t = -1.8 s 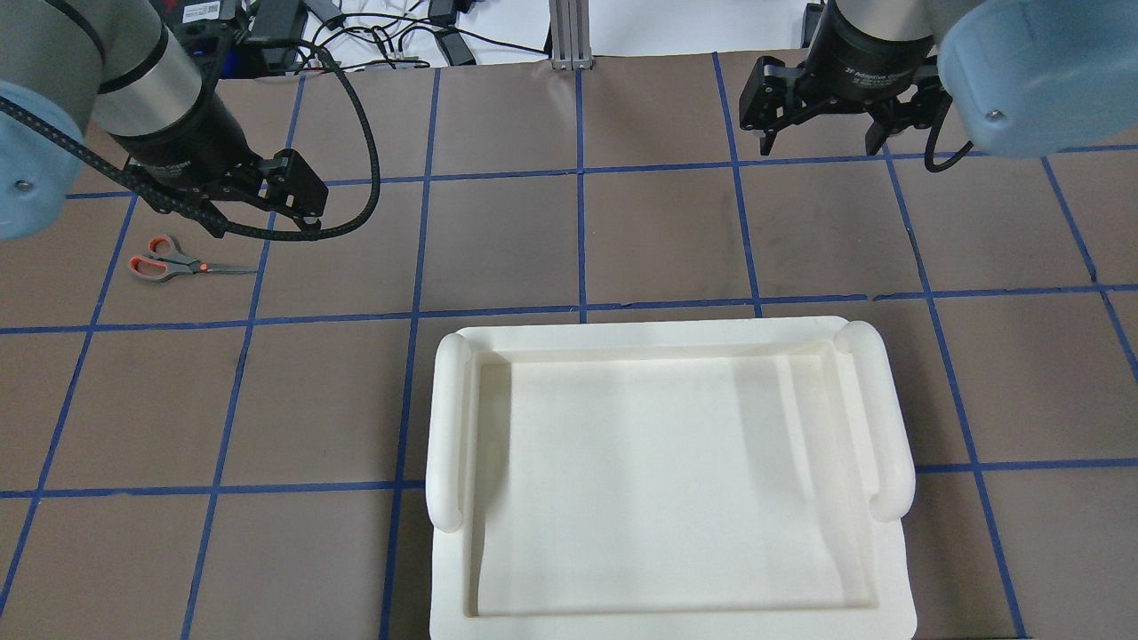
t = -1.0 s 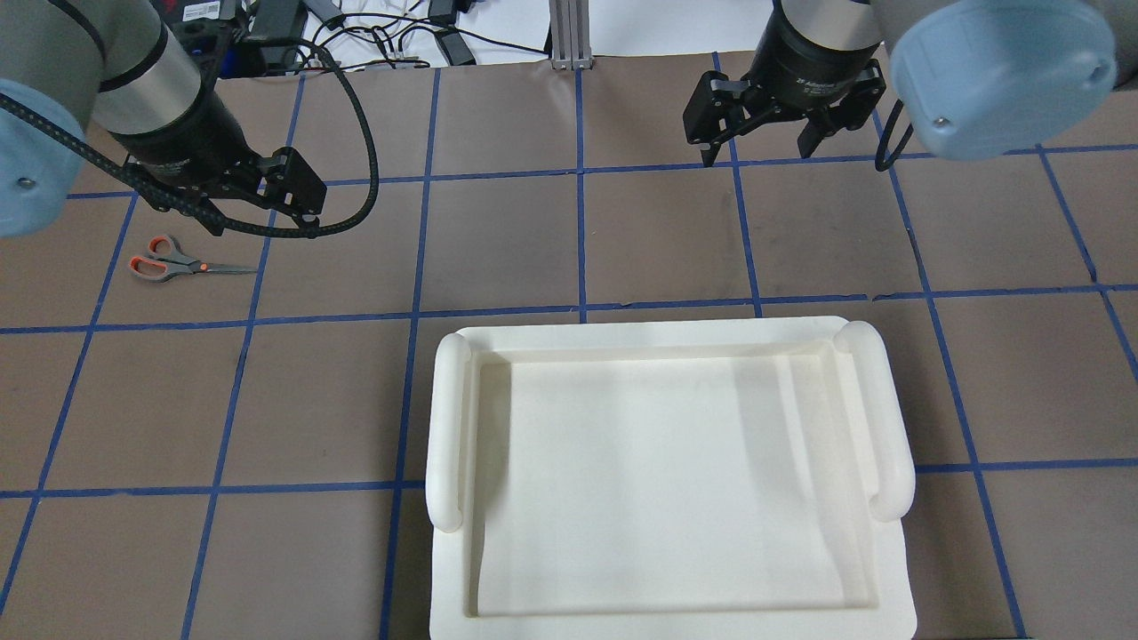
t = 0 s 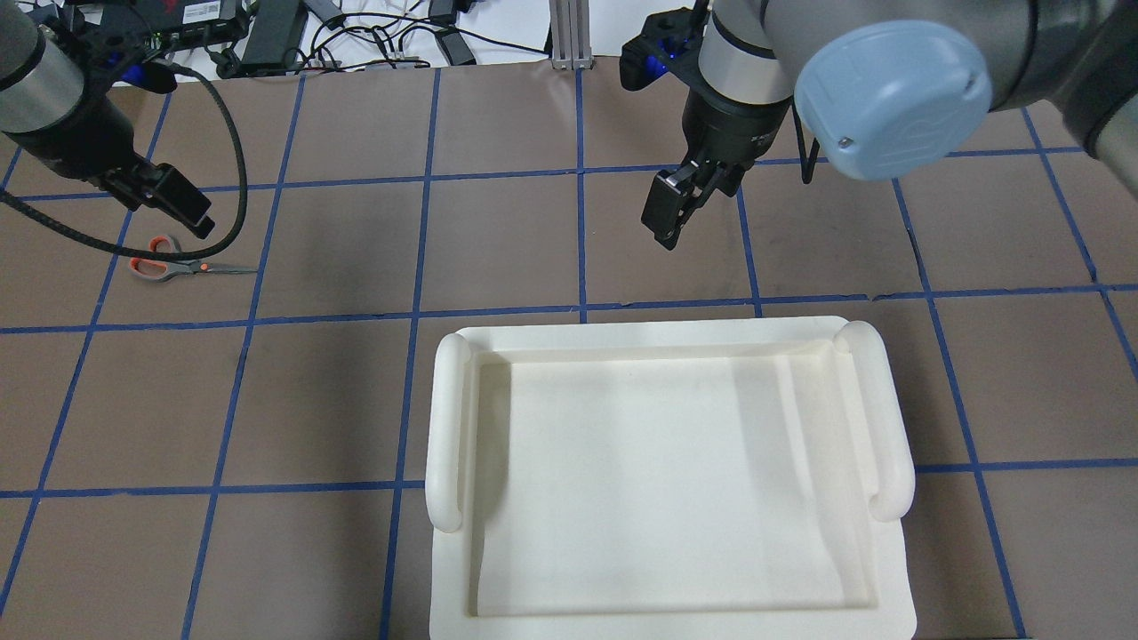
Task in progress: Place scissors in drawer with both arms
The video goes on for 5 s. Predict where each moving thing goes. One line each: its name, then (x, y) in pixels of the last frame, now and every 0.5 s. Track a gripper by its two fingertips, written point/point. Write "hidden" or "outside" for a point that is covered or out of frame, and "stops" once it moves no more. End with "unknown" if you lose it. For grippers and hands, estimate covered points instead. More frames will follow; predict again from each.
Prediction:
orange-handled scissors: (181, 263) (181, 263) (181, 263) (181, 263) (181, 263) (181, 263) (181, 263) (181, 262) (181, 260) (176, 237) (171, 215)
robot's left gripper: (143, 206)/(206, 231) (134, 213)/(170, 255) (141, 218)/(150, 270) (162, 223)/(153, 276) (173, 231)/(154, 281) (196, 231)/(175, 280) (201, 232)/(181, 281) (203, 238)/(184, 281) (196, 253)/(188, 270) (199, 238)/(191, 255) (189, 211)/(178, 229)
robot's right gripper: (665, 243)/(722, 196) (659, 258)/(687, 193) (669, 275)/(684, 210) (660, 286)/(658, 223) (640, 299)/(634, 238) (635, 314)/(625, 259) (636, 330)/(624, 276) (638, 339)/(625, 286) (641, 348)/(627, 295) (642, 354)/(628, 302) (643, 360)/(628, 308)

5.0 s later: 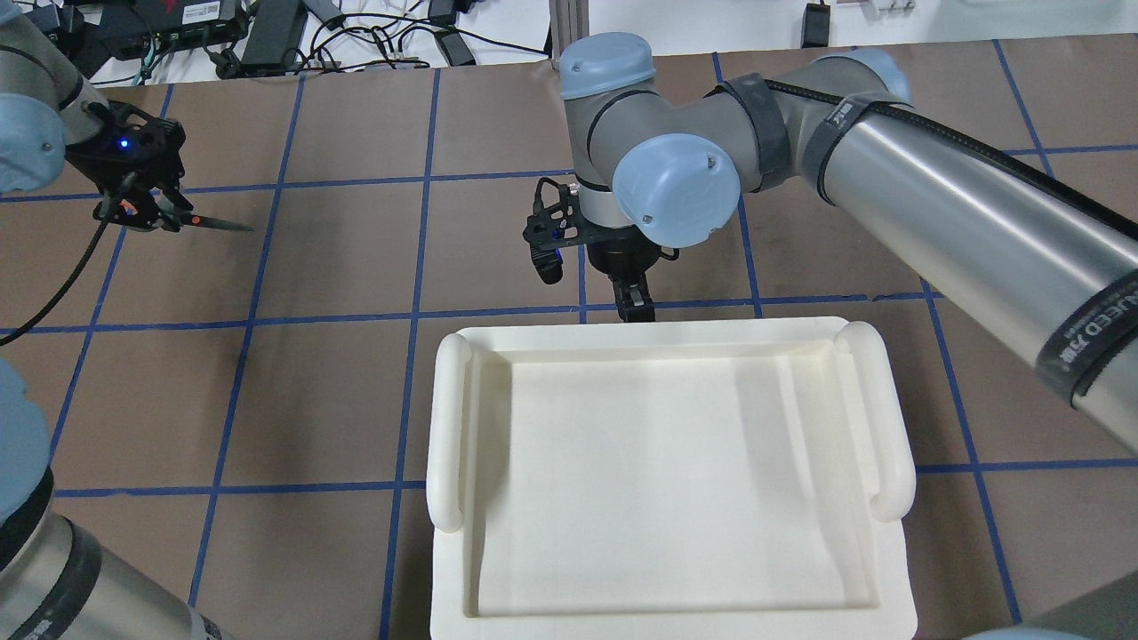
wooden drawer with white handle: hidden hidden hidden hidden hidden hidden (630, 363) (632, 338) (630, 326) stops
white plastic tray: (667, 480) (665, 478) (664, 476) (662, 465) (661, 446) (659, 440) (663, 465) (667, 478) stops
robot's right gripper: (643, 360)/(628, 308) (639, 360)/(625, 309) (633, 353)/(620, 302) (624, 333)/(610, 280) (615, 312)/(599, 258) (614, 294)/(598, 241) (613, 267)/(599, 215) (621, 237)/(608, 185) (617, 227)/(604, 174) (615, 224)/(603, 170) (621, 209)/(612, 151)

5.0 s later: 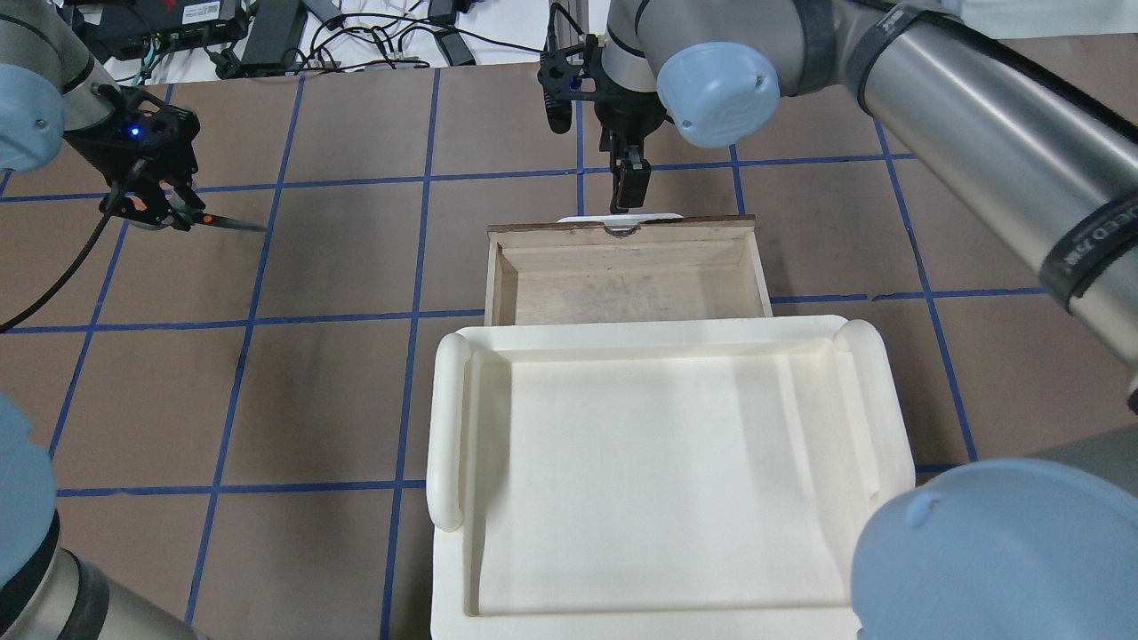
orange-handled scissors: (181, 215) (257, 207) (333, 199) (411, 208) (491, 232) (539, 262) (562, 297) (571, 309) stops
robot's left gripper: (200, 209)/(188, 227) (248, 195)/(237, 213) (338, 186)/(330, 206) (435, 189)/(430, 211) (514, 221)/(510, 243) (559, 264)/(555, 286) (572, 295)/(568, 317) (583, 303)/(581, 326) (568, 255)/(580, 312) (467, 175)/(521, 219) (338, 159)/(420, 167)
robot's right gripper: (620, 210)/(610, 153) (670, 181)/(664, 119) (759, 183)/(756, 113) (821, 189)/(831, 114) (814, 186)/(855, 119) (810, 184)/(887, 138) (799, 171)/(896, 148) (803, 152)/(904, 137) (817, 154)/(920, 137) (814, 155)/(917, 140) (818, 153)/(927, 148)

